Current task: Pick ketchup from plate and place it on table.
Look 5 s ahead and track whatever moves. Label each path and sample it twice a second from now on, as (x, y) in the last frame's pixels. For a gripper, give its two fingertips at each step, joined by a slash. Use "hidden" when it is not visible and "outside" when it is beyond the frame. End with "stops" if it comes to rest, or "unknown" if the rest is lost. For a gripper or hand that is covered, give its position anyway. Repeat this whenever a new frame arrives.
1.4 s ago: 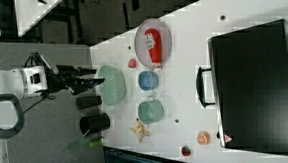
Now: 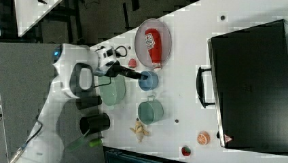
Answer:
red ketchup bottle: (154, 48) (154, 48) (154, 48) (154, 47) (155, 45) (155, 43) (135, 45) (117, 50) (136, 73) (161, 92) (171, 95)
black robot gripper: (148, 77)/(141, 76) (153, 67)/(146, 65) (159, 57)/(151, 55) (163, 50)/(154, 49) (164, 48)/(156, 47) (165, 45)/(157, 45) (146, 49)/(137, 48) (129, 55)/(120, 55) (147, 78)/(138, 77) (170, 99)/(161, 97) (174, 99)/(165, 97)

